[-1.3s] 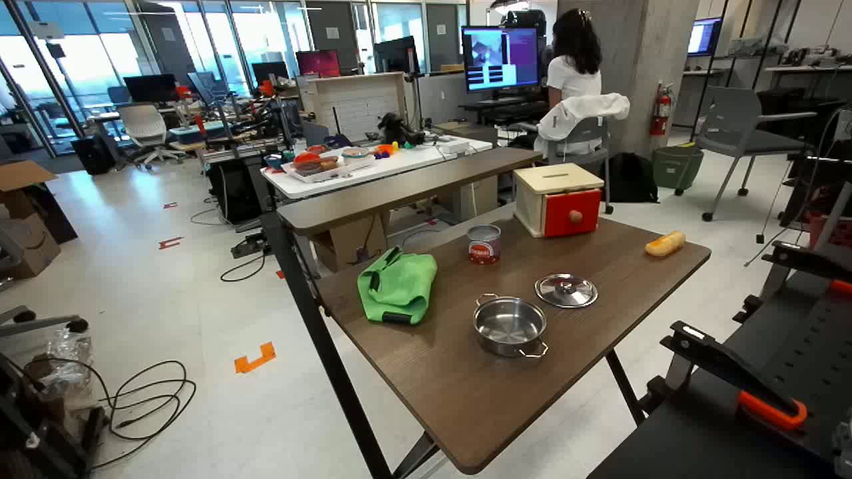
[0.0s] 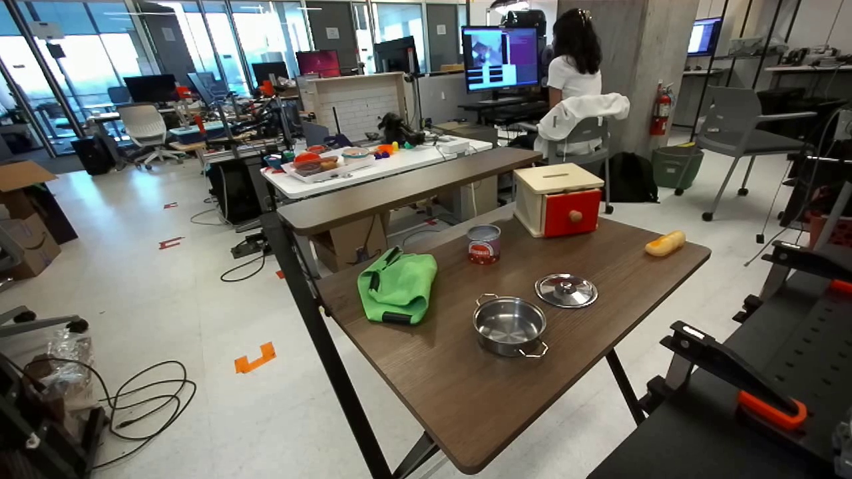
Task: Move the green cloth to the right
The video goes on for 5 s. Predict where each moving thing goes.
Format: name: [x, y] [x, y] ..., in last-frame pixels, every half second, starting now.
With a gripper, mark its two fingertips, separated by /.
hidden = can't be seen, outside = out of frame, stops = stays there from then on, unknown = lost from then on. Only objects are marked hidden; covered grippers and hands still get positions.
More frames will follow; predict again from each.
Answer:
gripper: outside outside [552, 131]/[473, 129] [468, 208]/[400, 217] [418, 249]/[355, 260] [398, 255]/[341, 263] [383, 264]/[327, 272] [394, 275]/[341, 285] [401, 284]/[354, 295] [389, 291]/[370, 295] [383, 292]/[383, 292]

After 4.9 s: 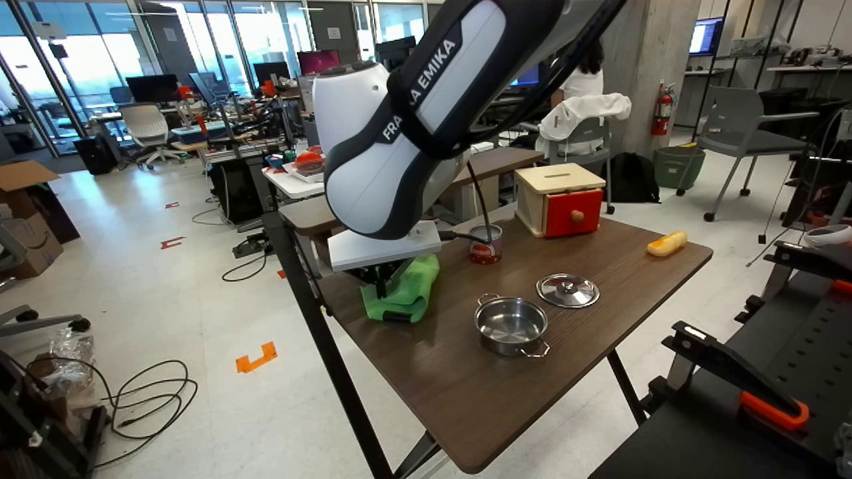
green cloth: [399, 286] [399, 286] [401, 286] [396, 275] [392, 263] [391, 253] [446, 263] [501, 273] [511, 276] [518, 278] [523, 279]
gripper: [384, 292]/[383, 292] [386, 291]/[380, 292] [401, 287]/[379, 293] [391, 289]/[390, 289] [387, 274]/[386, 274] [397, 232]/[396, 232] [455, 237]/[454, 237] [508, 254]/[507, 254] [520, 240]/[519, 240] [531, 256]/[524, 258] [541, 244]/[505, 249]

